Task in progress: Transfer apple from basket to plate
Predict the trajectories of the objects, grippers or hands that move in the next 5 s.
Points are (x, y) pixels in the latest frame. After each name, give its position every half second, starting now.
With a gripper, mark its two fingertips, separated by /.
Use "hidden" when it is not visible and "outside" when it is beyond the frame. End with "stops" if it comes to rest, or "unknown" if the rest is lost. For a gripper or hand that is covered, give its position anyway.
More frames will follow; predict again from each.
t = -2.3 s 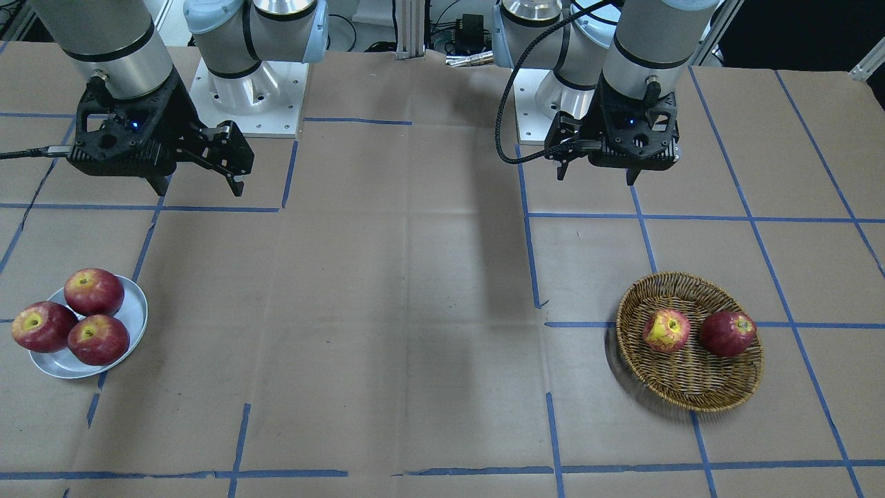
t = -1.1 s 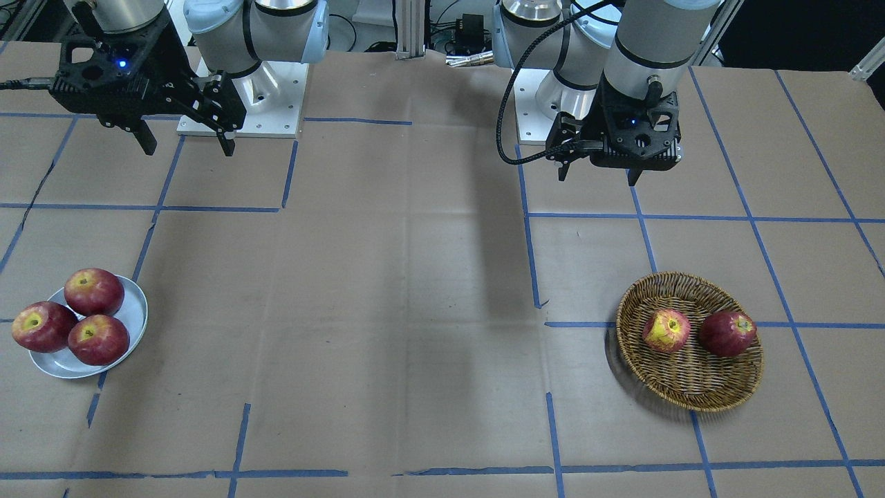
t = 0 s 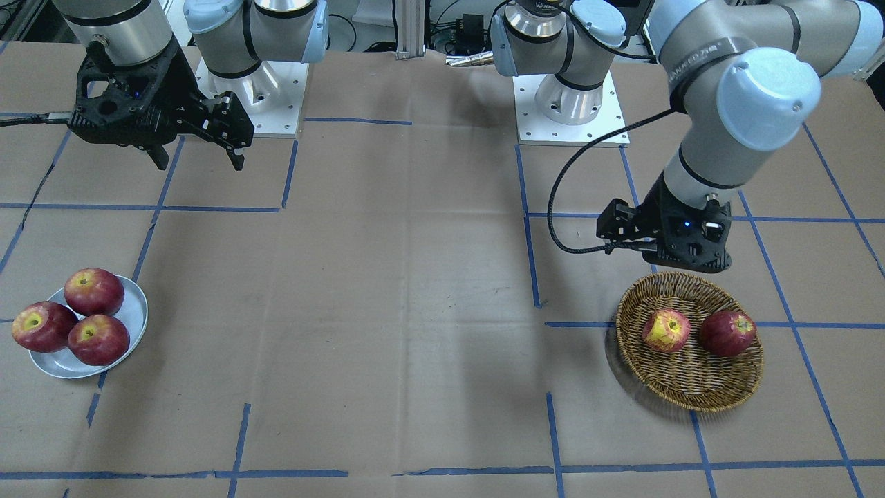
yellow-red apple: (666, 331) (666, 331) (666, 331) (628, 331) (579, 332) (520, 332) (466, 337) (412, 342) (402, 343) stops
robot's left gripper: (687, 291)/(629, 277) (701, 337)/(648, 322) (689, 348)/(641, 334) (677, 343)/(649, 335) (642, 338)/(610, 331) (523, 338)/(492, 334) (434, 346)/(405, 341) (417, 345)/(388, 340) (434, 342)/(381, 332) (543, 278)/(478, 268) (597, 192)/(529, 184)
robot's right gripper: (238, 165)/(169, 164) (238, 166)/(169, 166) (237, 174)/(168, 174) (237, 175)/(169, 175) (237, 176)/(169, 175) (238, 176)/(170, 176) (239, 176)/(171, 176) (239, 176)/(171, 176) (239, 176)/(171, 176) (238, 176)/(170, 176) (251, 206)/(182, 205)

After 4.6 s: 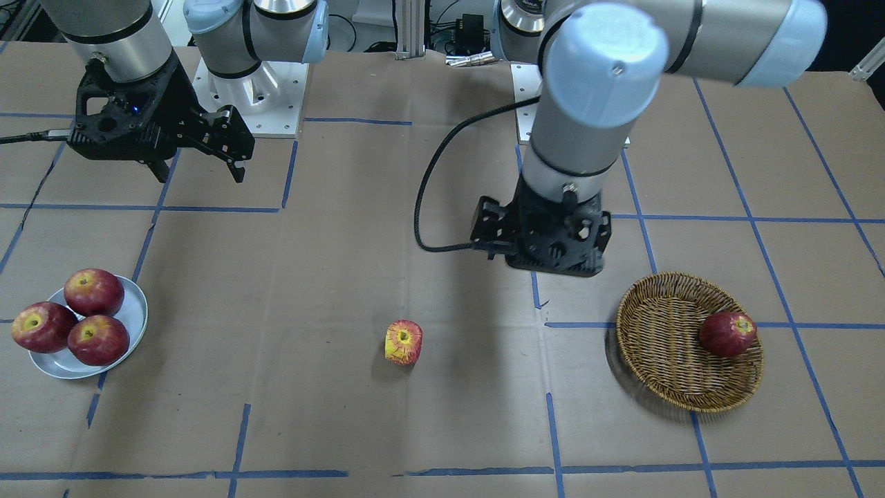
yellow-red apple: (402, 343) (402, 343) (402, 343) hidden hidden hidden hidden (259, 322) (184, 311) (70, 295) (59, 296)
robot's left gripper: (555, 265)/(488, 256) (598, 190)/(529, 182) (605, 190)/(538, 183) (610, 195)/(542, 188) stops
robot's right gripper: (238, 177)/(170, 177) (256, 211)/(188, 210) (351, 272)/(287, 270) (410, 309)/(353, 306) (430, 326)/(377, 324) (426, 338)/(377, 336) (412, 346)/(383, 345) (358, 333)/(324, 331) (192, 308)/(154, 308) (93, 293)/(55, 296) (78, 295)/(42, 299)

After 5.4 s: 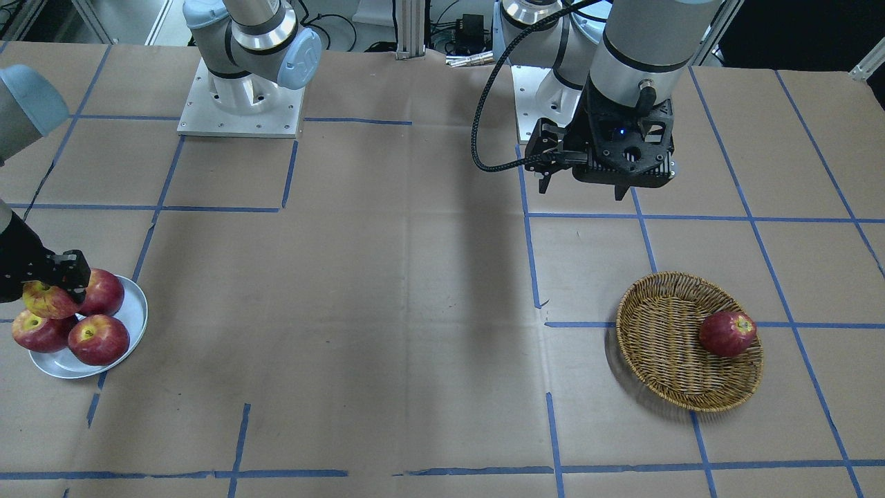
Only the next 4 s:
robot's right gripper: (82, 298)/(47, 303) (85, 303)/(50, 307) (90, 299)/(30, 307) (92, 284)/(22, 290) (203, 230)/(138, 231) (254, 202)/(190, 201) (249, 187)/(183, 187) stops

